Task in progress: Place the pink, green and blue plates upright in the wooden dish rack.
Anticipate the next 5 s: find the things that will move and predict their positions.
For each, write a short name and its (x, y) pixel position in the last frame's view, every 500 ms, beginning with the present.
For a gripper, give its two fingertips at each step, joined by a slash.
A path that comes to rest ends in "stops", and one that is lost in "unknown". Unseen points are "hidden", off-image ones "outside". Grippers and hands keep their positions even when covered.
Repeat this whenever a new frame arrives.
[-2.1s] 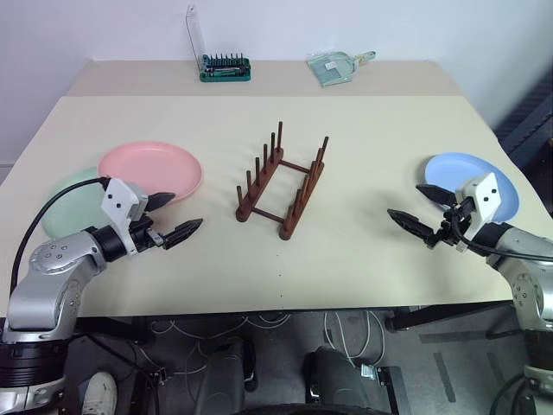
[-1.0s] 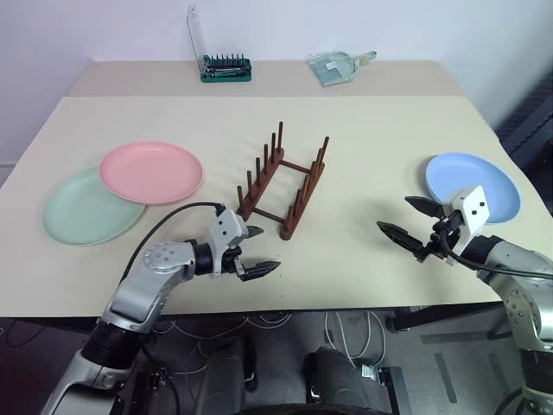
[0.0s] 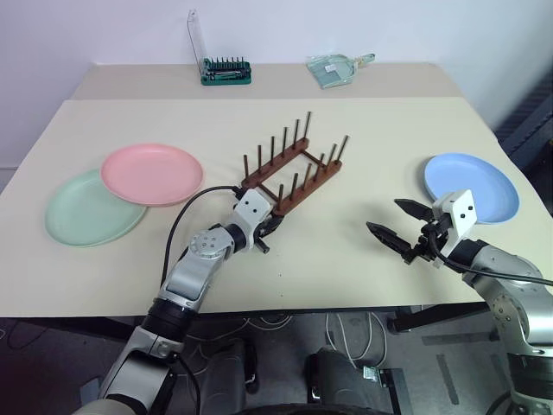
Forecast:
wooden dish rack: (293, 169) (299, 176) (334, 202) (334, 204) (335, 202) (334, 193) (334, 184) stops
pink plate: (151, 173) (151, 173) (151, 173) (151, 173) (151, 173) (151, 173) (151, 173) (151, 173) (151, 173) (151, 172) (165, 156)
left gripper: (273, 210)/(284, 215) (270, 214)/(277, 222) (284, 226)/(289, 239) (261, 225)/(267, 247) (290, 248)/(292, 251) (286, 223)/(289, 226) (283, 213)/(285, 215) (271, 214)/(274, 217) (202, 196)/(204, 203) (133, 178)/(135, 188) (120, 155)/(119, 161)
right gripper: (394, 201)/(366, 223) (391, 216)/(365, 239) (390, 224)/(362, 249) (385, 237)/(376, 246) (376, 246)/(374, 248) (375, 227)/(372, 229) (376, 215)/(373, 217) (373, 227)/(372, 229) (357, 222)/(356, 225) (342, 218)/(340, 221) (331, 202)/(326, 214)

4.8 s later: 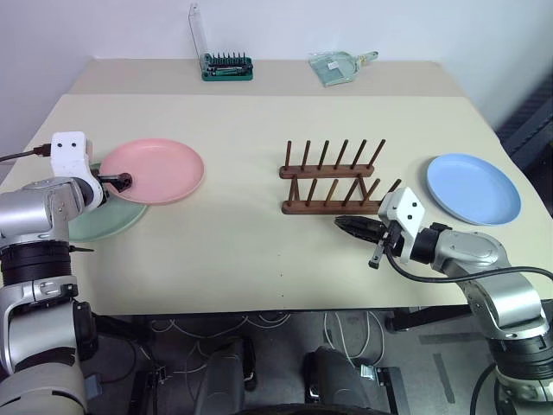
pink plate: (152, 171) (184, 133) (215, 96) (249, 82) (258, 79) (265, 84) (321, 64) (386, 78) (407, 103) (405, 122) (399, 137)
left gripper: (109, 175)/(109, 182) (138, 126)/(135, 131) (166, 78)/(161, 81) (201, 57)/(195, 58) (210, 53)/(204, 55) (232, 49)/(207, 51) (185, 25)/(153, 40) (228, 150)/(239, 177) (251, 193)/(266, 227) (255, 202)/(269, 236) (255, 203)/(270, 237)
right gripper: (336, 217)/(334, 220) (322, 180)/(315, 204) (309, 142)/(295, 188) (292, 127)/(281, 167) (279, 134)/(276, 155) (273, 138)/(276, 148) (320, 119)/(320, 127) (392, 115)/(381, 123) (419, 127)/(406, 133) (419, 137)/(408, 143) (416, 141)/(404, 147)

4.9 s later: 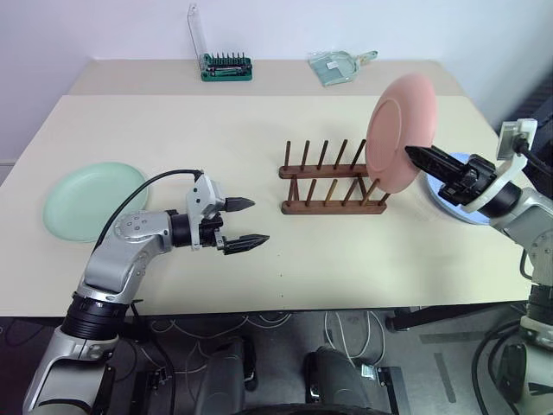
pink plate: (401, 133) (392, 152) stops
green plate: (96, 201) (96, 201) (96, 201) (96, 201) (94, 201) (103, 196) (153, 120) (228, 67) (261, 69) (265, 75) (297, 79)
left gripper: (255, 203)/(270, 237) (257, 202)/(271, 236) (227, 169)/(250, 198) (91, 163)/(99, 196) (45, 195)/(45, 215) (60, 206)/(60, 214) (103, 112)/(99, 117) (172, 43)/(166, 45) (209, 37)/(198, 39) (224, 36)/(192, 41) (230, 96)/(220, 112)
right gripper: (416, 142)/(404, 148) (418, 136)/(402, 144) (436, 100)/(399, 141) (339, 142)/(318, 187) (296, 164)/(283, 209) (295, 168)/(283, 213) (290, 141)/(277, 190) (277, 113)/(266, 163) (268, 117)/(263, 149) (264, 132)/(266, 141) (300, 122)/(295, 129)

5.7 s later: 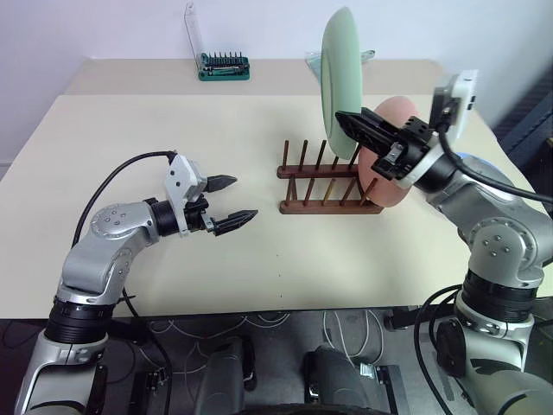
green plate: (341, 84) (348, 112) (351, 131) (350, 152) stops
blue plate: (473, 188) (473, 188) (473, 188) (473, 188) (473, 188) (473, 188) (476, 188) (480, 162) (492, 31) (332, 26) (307, 89)
left gripper: (238, 179)/(258, 211) (248, 189)/(266, 223) (248, 191)/(266, 225) (250, 191)/(268, 225) (251, 188)/(270, 222) (255, 189)/(273, 223) (258, 190)/(275, 224) (254, 192)/(271, 225) (248, 188)/(266, 220) (233, 183)/(254, 214) (230, 183)/(251, 213)
right gripper: (349, 107)/(335, 113) (357, 125)/(344, 131) (361, 134)/(348, 139) (360, 137)/(340, 140) (377, 131)/(349, 151) (487, 176)/(449, 204) (451, 206)/(429, 223) (453, 172)/(445, 180) (469, 39)/(454, 47) (340, 25)/(318, 31) (315, 84)/(300, 86)

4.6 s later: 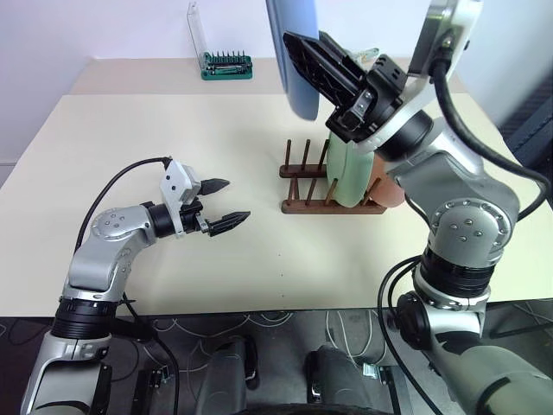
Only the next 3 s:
blue plate: (292, 32) (310, 104) (305, 118) (305, 134) (304, 150) stops
left gripper: (230, 182)/(251, 213) (230, 183)/(251, 214) (230, 184)/(251, 214) (230, 184)/(251, 214) (231, 184)/(252, 214) (226, 188)/(246, 217) (208, 194)/(229, 220)
right gripper: (308, 29)/(283, 34) (316, 98)/(304, 99) (313, 106)/(302, 108) (310, 115)/(298, 115) (312, 118)/(293, 124) (393, 163)/(362, 189) (449, 208)/(416, 234)

